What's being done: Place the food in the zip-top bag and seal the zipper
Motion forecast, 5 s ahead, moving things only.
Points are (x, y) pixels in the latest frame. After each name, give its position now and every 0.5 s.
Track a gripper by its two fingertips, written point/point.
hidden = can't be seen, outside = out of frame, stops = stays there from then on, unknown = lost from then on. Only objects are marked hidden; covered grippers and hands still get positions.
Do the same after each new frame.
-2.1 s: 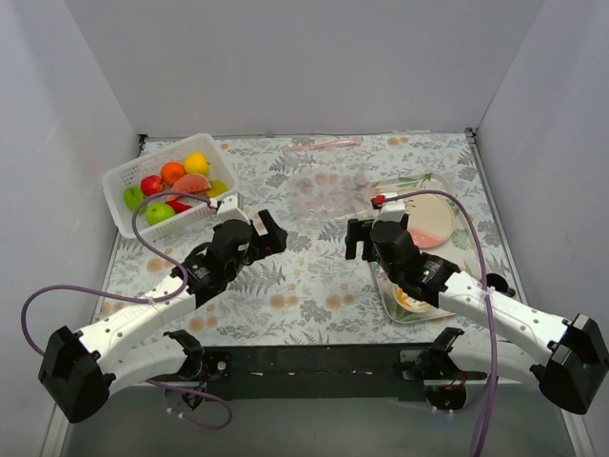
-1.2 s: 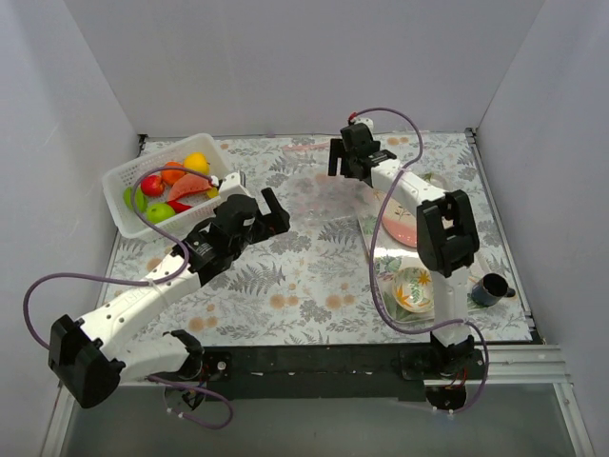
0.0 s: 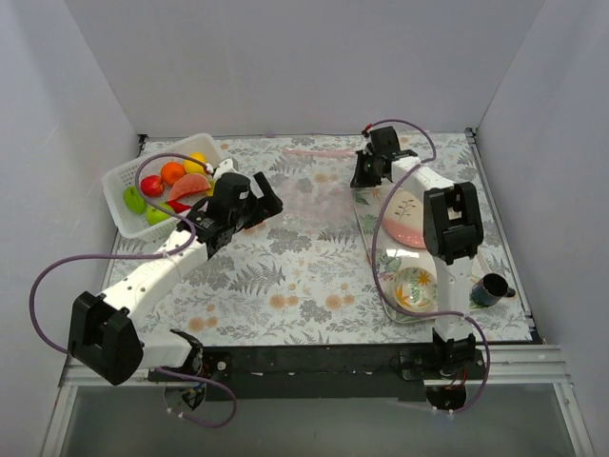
clear zip-top bag with pink zipper: (320, 187) (308, 221) (335, 219) (342, 240) (335, 244) (346, 236) (342, 236) (330, 240) (328, 241) stops
robot's left gripper: (252, 216)/(282, 202) (257, 217)/(284, 200) (224, 230)/(245, 204) (224, 264)/(238, 245) (228, 258)/(241, 241) (228, 261)/(242, 244) (246, 263)/(257, 251) (273, 265)/(284, 256) (278, 263)/(286, 257) (280, 265)/(287, 260) (282, 268)/(290, 264)
robot's right gripper: (351, 185)/(351, 185) (332, 190)/(332, 190) (306, 227)/(306, 227) (317, 274)/(335, 258) (287, 227)/(305, 220) (303, 233)/(309, 231) (305, 237)/(305, 237) (286, 243)/(286, 243) (284, 246)/(284, 246) (282, 244)/(283, 244) (280, 242)/(280, 242)

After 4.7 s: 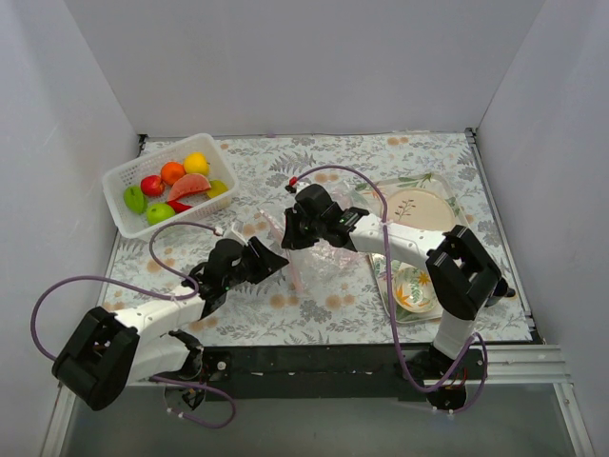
clear zip-top bag with pink zipper: (325, 240) (323, 239) (319, 238) (315, 237) stops
robot's left gripper: (280, 266)/(287, 261) (281, 266)/(288, 263) (281, 254)/(282, 253) stops
robot's right gripper: (282, 245)/(282, 245) (279, 243)/(280, 243) (276, 242)/(282, 241) (282, 241)/(287, 239) (270, 241)/(276, 238) (271, 242)/(275, 240) (274, 242)/(278, 240) stops

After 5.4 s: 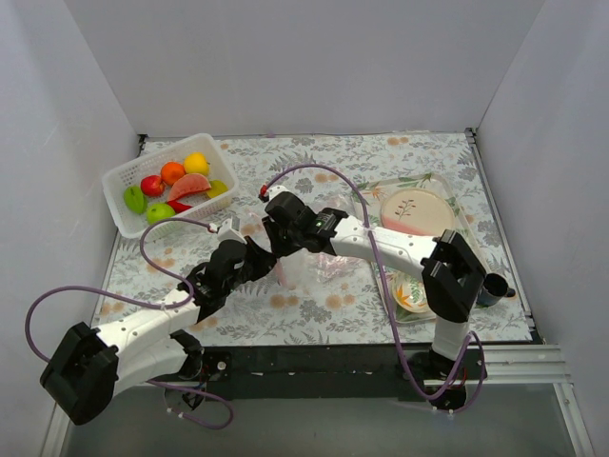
clear zip-top bag with pink zipper: (313, 240) (311, 240) (315, 242) (302, 204) (308, 209) (304, 207) (304, 214) (302, 214) (301, 211) (297, 211) (293, 211)
green apple: (160, 214) (160, 214) (160, 214) (160, 214) (160, 214) hidden (167, 217) (167, 210) (165, 200) (205, 207) (246, 214)
robot's left gripper: (277, 257)/(278, 256) (275, 258)/(276, 257) (260, 254)/(262, 253) (255, 236)/(257, 234) (244, 232)/(265, 219) (176, 184)/(193, 163) (149, 226)/(169, 202) (159, 224)/(174, 207) (152, 205)/(167, 186) (162, 192)/(178, 172) (239, 212)/(254, 196)
robot's right gripper: (273, 249)/(280, 246) (271, 245)/(275, 243) (284, 230)/(284, 230) (287, 198)/(287, 198) (297, 194)/(297, 194) (284, 200)/(284, 200) (284, 215)/(284, 215) (282, 213)/(282, 213) (279, 207)/(279, 207) (273, 205)/(273, 205) (268, 206)/(268, 206)

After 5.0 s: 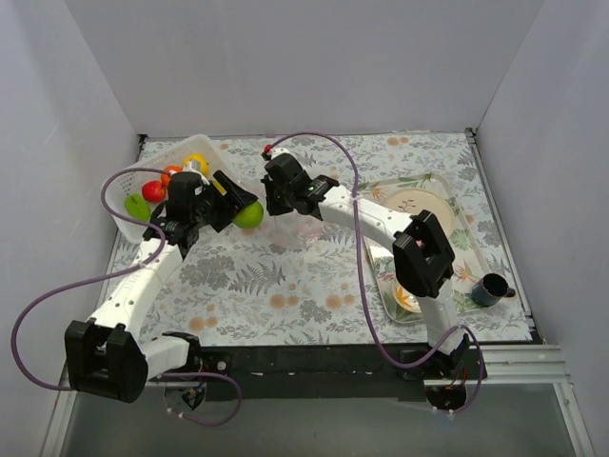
clear zip-top bag with pink zipper: (293, 211) (295, 221) (297, 229) (297, 227) (297, 225) (287, 215) (278, 205) (276, 209) (275, 222) (268, 233) (263, 224)
green apple: (248, 214) (256, 216) (262, 218) (260, 224) (257, 230) (256, 229) (255, 227) (261, 230) (270, 235) (266, 238) (261, 242)
robot's left gripper: (240, 213)/(255, 197) (254, 220)/(265, 203) (257, 218)/(268, 203) (252, 226)/(266, 212) (249, 230)/(266, 215) (249, 225)/(271, 215) (241, 222)/(266, 212) (242, 222)/(260, 210) (263, 224)/(278, 222) (259, 230)/(274, 230) (255, 233)/(270, 233)
robot's right gripper: (269, 208)/(269, 208) (270, 217)/(270, 217) (268, 221)/(268, 221) (272, 215)/(272, 215) (269, 215)/(269, 215) (257, 196)/(257, 196) (249, 200)/(249, 200) (258, 208)/(258, 208) (244, 219)/(244, 219) (251, 232)/(251, 232) (256, 223)/(256, 223)

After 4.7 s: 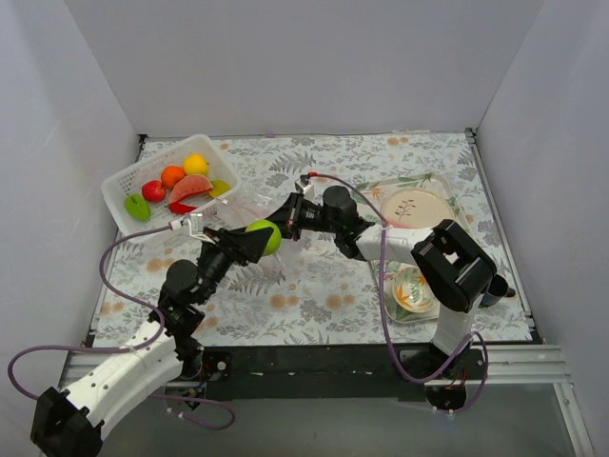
clear zip-top bag with pink zipper: (264, 231) (262, 218) (270, 218) (280, 202) (288, 178) (288, 197) (288, 197) (287, 195) (286, 193) (298, 185) (297, 187)
green apple: (264, 237) (259, 247) (275, 232) (292, 210) (304, 189) hidden hidden (300, 185) (301, 186) (326, 189) (324, 193)
robot's left gripper: (257, 226)/(271, 227) (252, 237)/(267, 235) (242, 230)/(267, 222) (234, 220)/(259, 211) (215, 180)/(234, 164) (229, 180)/(247, 170) (241, 191)/(257, 185) (242, 193)/(253, 188) (235, 195)/(238, 194) (244, 187)/(246, 186) (237, 191)/(258, 181)
robot's right gripper: (255, 226)/(255, 226) (257, 216)/(257, 216) (253, 212)/(253, 212) (258, 189)/(258, 189) (274, 157)/(274, 157) (268, 185)/(268, 185) (260, 189)/(260, 189) (260, 184)/(260, 184) (278, 178)/(278, 178) (276, 154)/(276, 154) (273, 167)/(273, 167)

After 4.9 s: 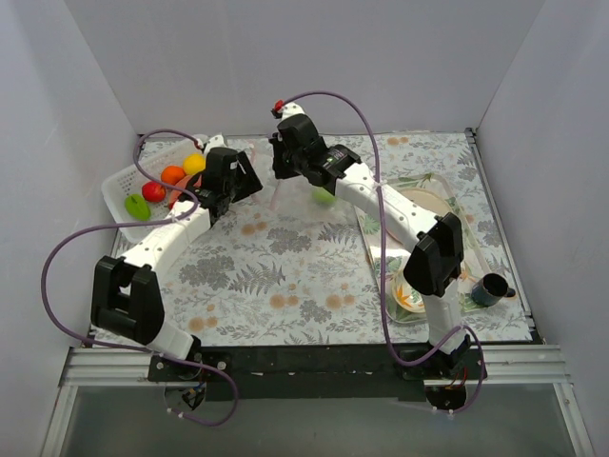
clear zip-top bag with pink zipper: (298, 187) (289, 192) (288, 205) (289, 200) (289, 203) (289, 203) (291, 200) (292, 196) stops
red apple: (153, 191) hidden (154, 192) (154, 192) (155, 192) (157, 190) hidden hidden (253, 185) (264, 199) (275, 203)
robot's left gripper: (239, 189)/(258, 181) (174, 188)/(195, 169) (145, 196)/(164, 176) (147, 197)/(160, 177) (150, 202)/(162, 181) (151, 198)/(160, 182) (148, 198)/(159, 181) (173, 191)/(188, 175) (241, 191)/(256, 180) (251, 202)/(271, 187) (239, 191)/(260, 176)
robot's right gripper: (274, 166)/(274, 166) (265, 176)/(265, 176) (268, 195)/(268, 195) (268, 192)/(268, 192) (268, 194)/(268, 194) (268, 194)/(268, 194) (269, 195)/(269, 195) (269, 185)/(269, 185) (272, 185)/(272, 185) (272, 183)/(272, 183) (272, 179)/(272, 179)

